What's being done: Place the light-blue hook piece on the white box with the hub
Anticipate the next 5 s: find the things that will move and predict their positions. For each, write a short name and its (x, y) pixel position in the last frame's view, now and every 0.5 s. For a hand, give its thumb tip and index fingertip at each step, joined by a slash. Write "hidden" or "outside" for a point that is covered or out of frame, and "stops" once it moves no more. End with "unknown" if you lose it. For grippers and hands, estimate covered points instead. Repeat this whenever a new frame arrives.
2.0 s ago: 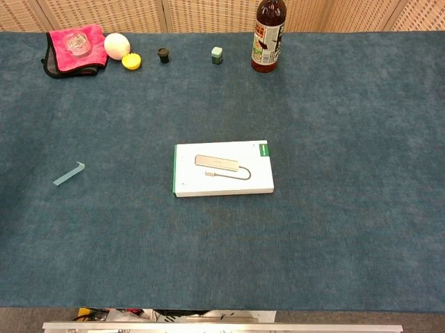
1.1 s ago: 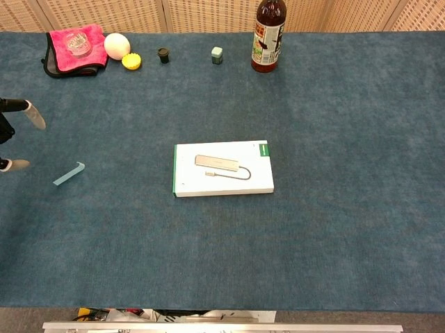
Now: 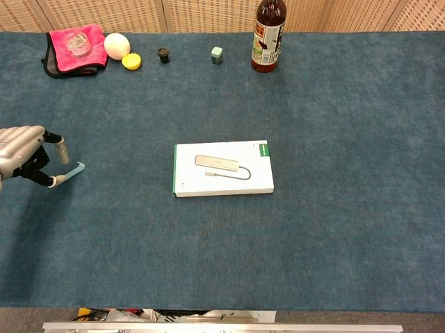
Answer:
light-blue hook piece: (70, 174) (70, 174) (70, 174) (69, 174) (69, 173) (70, 173) (74, 169) (104, 147) (159, 145) (191, 153) (203, 160)
left robot hand: (65, 178)/(66, 163) (70, 180)/(69, 166) (66, 181)/(62, 170) (65, 181)/(62, 172) (64, 179)/(62, 172) (64, 178)/(64, 173) (66, 171)/(66, 167) (96, 147)/(98, 143) (152, 145)/(152, 142) (185, 154)/(186, 151) (196, 159)/(197, 156)

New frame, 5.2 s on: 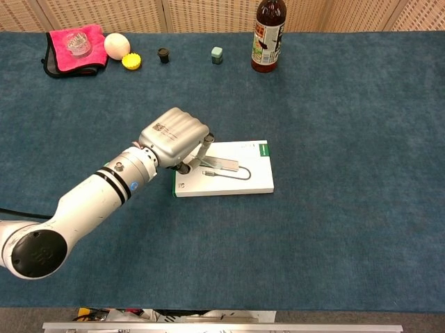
light-blue hook piece: (207, 163) (211, 165) (202, 166) (193, 168) (195, 172) (195, 175) (196, 178) stops
left robot hand: (199, 161)/(199, 158) (206, 169)/(198, 162) (194, 170)/(200, 157) (182, 170)/(206, 149) (185, 176)/(215, 148) (186, 184)/(215, 157) (198, 198)/(218, 161) (179, 171)/(197, 125) (127, 118)/(147, 74) (49, 85)/(61, 63) (12, 92)/(22, 74)
right robot hand: outside outside outside outside outside outside outside outside outside (382, 99)/(346, 64) (299, 115)/(259, 108)

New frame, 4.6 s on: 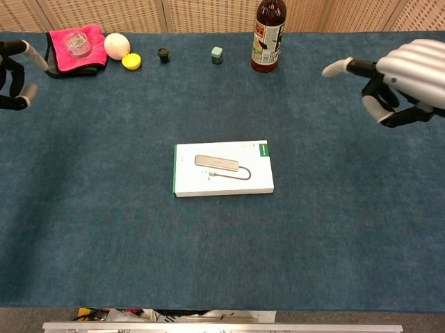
light-blue hook piece: (196, 180) (196, 180) (196, 180) (196, 182) (196, 182) (199, 180) (200, 180) (201, 179) (204, 179) (206, 178) (208, 178)
white box with hub picture: (223, 169) (223, 169) (223, 169) (223, 169) (223, 169) (225, 169) (226, 169) (227, 169) (229, 168) (232, 168) (234, 168)
left robot hand: (35, 86)/(47, 69) (6, 93)/(16, 76) (3, 96)/(13, 78) (2, 98)/(13, 80) (4, 100)/(14, 82) (6, 101)/(15, 83) (6, 102)/(16, 84) (5, 103)/(16, 85) (6, 104)/(16, 86) stops
right robot hand: (364, 99)/(324, 74) (282, 119)/(243, 116) (239, 140)/(207, 145) (233, 162)/(207, 168) (233, 170)/(209, 177) (239, 168)/(216, 176) (241, 166)/(218, 174) (242, 166)/(219, 174) (244, 167)/(221, 175) (245, 166)/(222, 174) (249, 169)/(226, 176)

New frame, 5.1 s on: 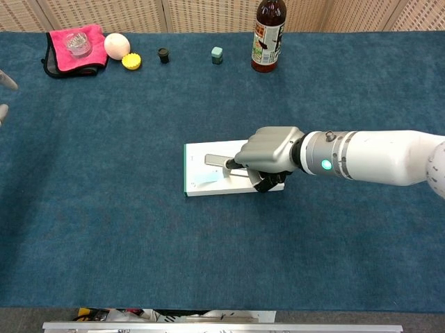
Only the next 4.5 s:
right robot hand: (249, 169)/(226, 176) (251, 171)/(228, 178) (248, 166)/(225, 174) (250, 167)/(227, 175) (252, 169)/(229, 176) (252, 170)/(229, 177) (253, 163)/(228, 168) (307, 125)/(287, 109) (398, 101)/(398, 53) outside

